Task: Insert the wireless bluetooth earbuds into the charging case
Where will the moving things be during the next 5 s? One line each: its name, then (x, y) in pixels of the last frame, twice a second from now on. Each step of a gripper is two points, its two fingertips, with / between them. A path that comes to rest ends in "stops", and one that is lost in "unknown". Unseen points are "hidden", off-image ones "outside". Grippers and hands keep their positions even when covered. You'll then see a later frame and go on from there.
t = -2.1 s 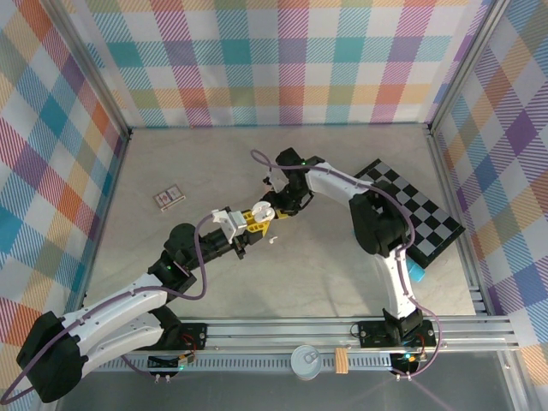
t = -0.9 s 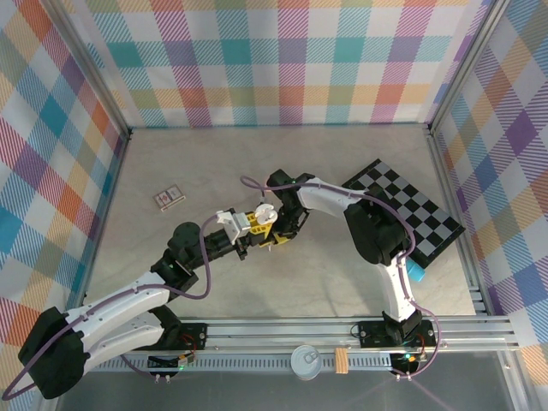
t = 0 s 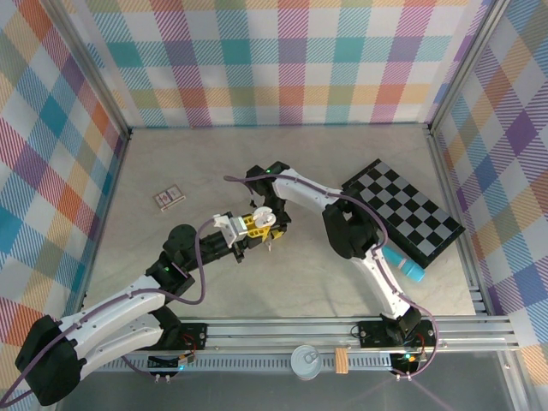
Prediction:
white round charging case: (264, 218) (264, 218) (265, 218) (265, 218) (265, 218) (263, 219) (262, 220) (267, 223) (271, 224) (275, 223) (283, 219)
white wireless earbud: (269, 246) (269, 246) (269, 246) (270, 247) (269, 247) (276, 243) (288, 233) (296, 230) (297, 223) (293, 218) (291, 213)
robot's left gripper: (266, 222)/(268, 226) (266, 223)/(268, 227) (267, 223)/(269, 227) (267, 223)/(269, 227) (267, 223)/(269, 227) (265, 221)/(267, 225) (263, 224)/(266, 228) (269, 226)/(271, 230) (269, 228)/(272, 231) (275, 227)/(277, 230) (283, 222)/(286, 226)
robot's right gripper: (262, 241)/(272, 239) (263, 245)/(272, 242) (266, 244)/(272, 242) (265, 245)/(272, 242) (267, 245)/(271, 244) (271, 244)/(275, 242) (293, 222)/(297, 221) (297, 228)/(302, 227) (297, 217)/(302, 216) (293, 214)/(297, 213) (290, 209)/(294, 208)

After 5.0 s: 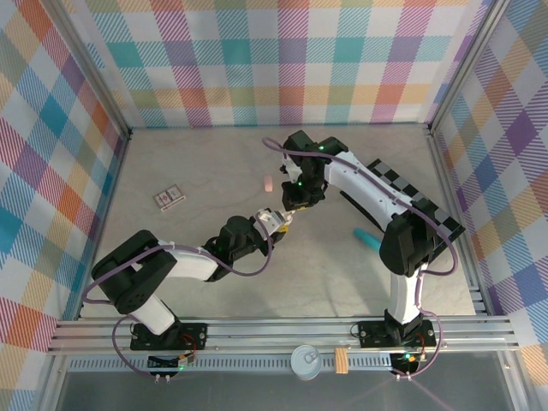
white round charging case: (283, 219) (284, 218) (284, 218) (283, 218) (278, 218) (273, 219) (272, 217) (270, 217) (266, 223) (267, 229) (270, 232)
white wireless earbud: (291, 213) (291, 215) (291, 216) (293, 220) (307, 241) (321, 262) (321, 262) (320, 260) stops
robot's left gripper: (283, 222)/(286, 226) (284, 220)/(287, 224) (284, 221)/(287, 224) (283, 220)/(285, 223) (277, 224)/(280, 227) (272, 224)/(275, 227) (270, 223)/(273, 226) (269, 222)/(272, 225) (266, 225)/(268, 228) (265, 234)/(268, 237) (268, 236)/(271, 240)
robot's right gripper: (290, 209)/(294, 208) (290, 211)/(294, 210) (290, 212)/(295, 211) (290, 211)/(295, 211) (304, 224)/(309, 223) (312, 233)/(329, 233) (309, 262)/(325, 263) (302, 265)/(317, 267) (299, 252)/(315, 253) (308, 249)/(322, 249) (314, 255)/(324, 254)

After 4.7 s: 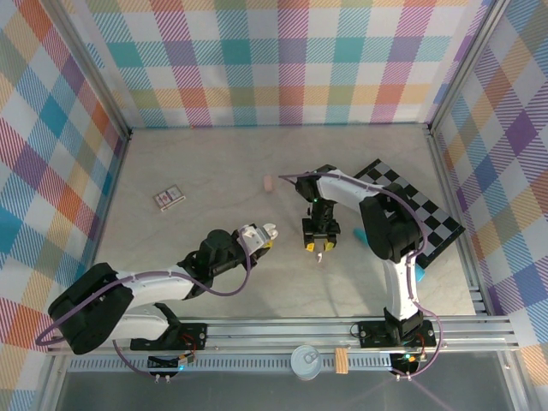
white round charging case: (269, 231) (271, 232) (276, 229) (281, 225) (287, 221) stops
robot's left gripper: (267, 236)/(269, 239) (270, 236)/(272, 240) (270, 235)/(273, 239) (273, 234)/(275, 238) (284, 227)/(286, 230) (290, 227)/(292, 231) stops
robot's right gripper: (313, 251)/(325, 250) (314, 256)/(323, 255) (317, 256)/(323, 256) (319, 246)/(323, 246) (315, 222)/(318, 221) (295, 215)/(298, 213) (292, 217)/(295, 216) (290, 218)/(293, 217) (294, 218)/(296, 217) (291, 220)/(294, 218) (290, 224)/(293, 221)

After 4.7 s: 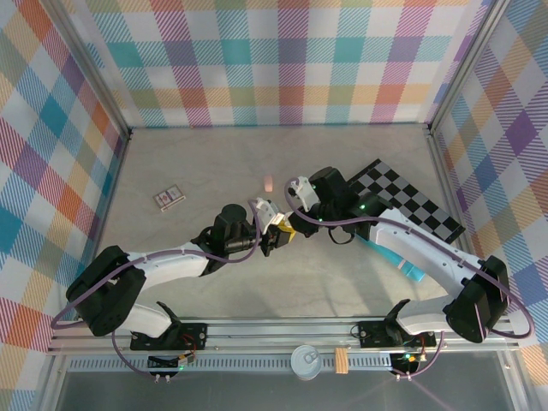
robot's left gripper: (292, 226)/(294, 229) (293, 225)/(295, 229) (293, 222)/(295, 225) (294, 220)/(296, 224) (295, 221)/(297, 224) (295, 221)/(297, 224) (294, 221)/(295, 225) (288, 217)/(290, 221) (287, 217)/(289, 220) (286, 217)/(288, 221) (284, 214)/(285, 217)
robot's right gripper: (291, 221)/(294, 219) (290, 225)/(293, 222) (291, 224)/(302, 216) (303, 216)/(315, 209) (300, 218)/(312, 212) (296, 222)/(308, 215) (298, 211)/(317, 203) (291, 200)/(313, 198) (293, 208)/(314, 204) (285, 195)/(306, 195) (291, 206)/(312, 204)

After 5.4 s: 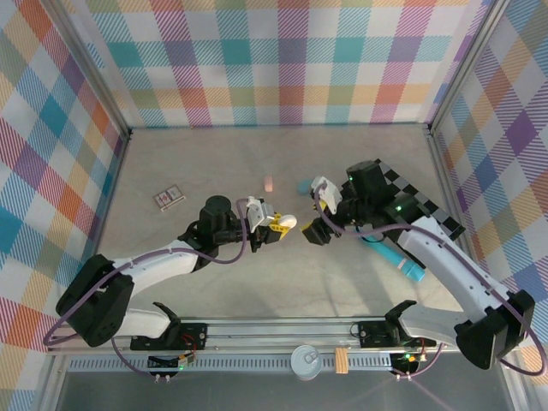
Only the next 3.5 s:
robot's left gripper: (286, 223)/(287, 227) (287, 228)/(288, 232) (287, 226)/(288, 231) (280, 215)/(285, 233) (261, 213)/(272, 230) (249, 215)/(268, 240) (224, 208)/(250, 227) (184, 205)/(214, 209)
robot's right gripper: (302, 230)/(313, 209) (294, 232)/(294, 215) (292, 229)/(291, 221) (291, 218)/(292, 214) (287, 208)/(290, 208) (285, 214)/(291, 215) (294, 200)/(319, 198) (354, 200)/(384, 198)

